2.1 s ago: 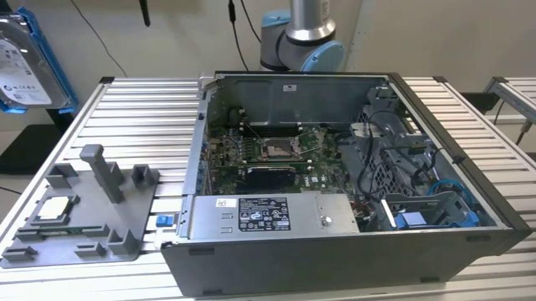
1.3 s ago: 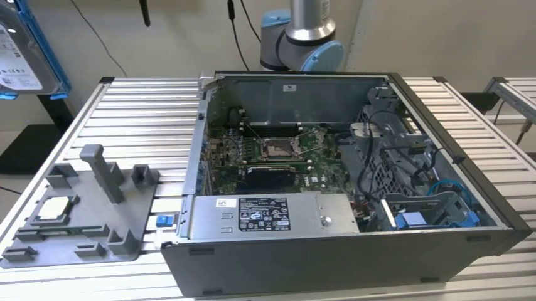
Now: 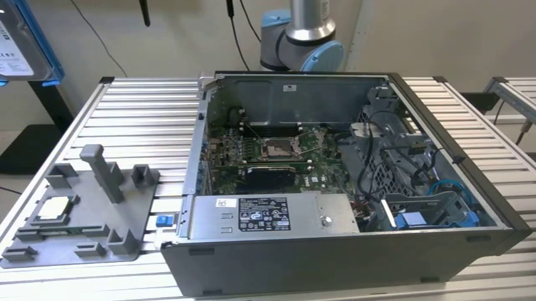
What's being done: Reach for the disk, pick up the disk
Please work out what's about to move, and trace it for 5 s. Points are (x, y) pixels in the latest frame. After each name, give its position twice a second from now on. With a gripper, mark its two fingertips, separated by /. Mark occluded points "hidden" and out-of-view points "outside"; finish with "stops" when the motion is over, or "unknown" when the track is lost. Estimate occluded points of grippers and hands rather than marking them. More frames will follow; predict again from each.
hard disk in blue caddy: (1, 32) (1, 32) (5, 32) (14, 32) (24, 32) (37, 32) (56, 32) (73, 32) (89, 32) (105, 32) (120, 32)
gripper: outside outside outside outside outside (17, 20)/(17, 20) (34, 20)/(34, 20) (52, 20)/(52, 20) (70, 20)/(70, 20) (87, 20)/(87, 20) (104, 21)/(104, 21)

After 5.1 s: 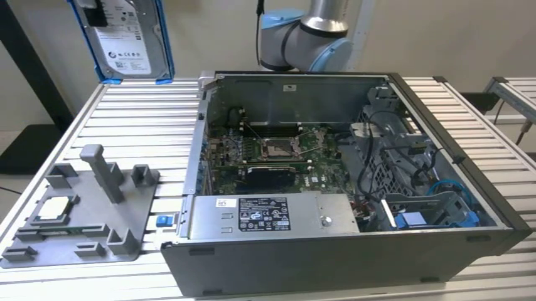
hard disk in blue caddy: (123, 32) (140, 32) (157, 32) (174, 32) (191, 32) (208, 32) (224, 32) (241, 32) (257, 32) (273, 32) (288, 32)
gripper: (108, 21)/(108, 21) (125, 21)/(125, 21) (142, 21)/(142, 21) (158, 21)/(158, 21) (175, 21)/(175, 21) (192, 21)/(192, 21) (208, 22)/(208, 22) (224, 22)/(224, 22) (240, 22)/(240, 22) (256, 22)/(256, 22) (272, 22)/(272, 22)

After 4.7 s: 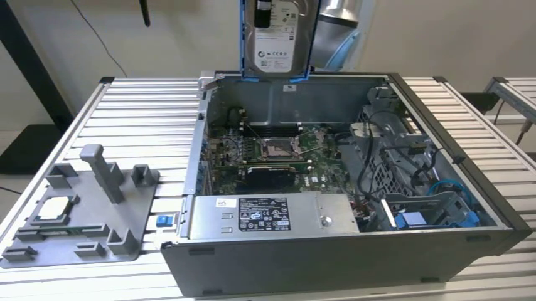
hard disk in blue caddy: (279, 32) (294, 32) (309, 32) (324, 32) (339, 32) (354, 32) (369, 32) (383, 32) (389, 32) (394, 32) (400, 32)
gripper: (263, 22)/(263, 22) (278, 22)/(278, 22) (294, 22)/(294, 22) (309, 23)/(309, 23) (324, 23)/(324, 23) (340, 23)/(340, 23) (354, 23)/(354, 23) (368, 24)/(368, 24) (382, 25)/(382, 25) (387, 25)/(387, 25) (388, 25)/(388, 25)

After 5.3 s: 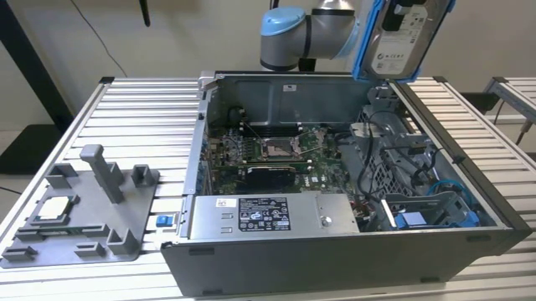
hard disk in blue caddy: (404, 33) (409, 35) (413, 39) (418, 43) (422, 47) (427, 51) (432, 56) (437, 60) (442, 64) (447, 69) (452, 74)
gripper: (389, 26)/(389, 26) (393, 29)/(393, 29) (398, 33)/(398, 33) (402, 37)/(402, 37) (406, 41)/(406, 41) (409, 44)/(409, 44) (414, 49)/(414, 49) (418, 54)/(418, 54) (422, 58)/(422, 58) (426, 62)/(426, 62) (430, 66)/(430, 66)

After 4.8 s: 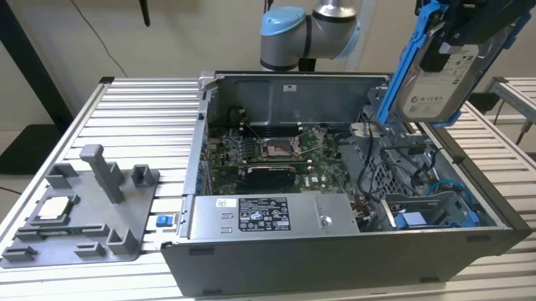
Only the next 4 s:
hard disk in blue caddy: (450, 72) (455, 77) (463, 86) (470, 97) (476, 108) (481, 119) (480, 129) (478, 138) (477, 144)
gripper: (428, 64)/(428, 64) (433, 70)/(433, 70) (441, 77)/(441, 77) (450, 87)/(450, 87) (459, 98)/(459, 98) (464, 111)/(464, 111) (463, 122)/(463, 122) (462, 132)/(462, 132) (459, 138)/(459, 138)

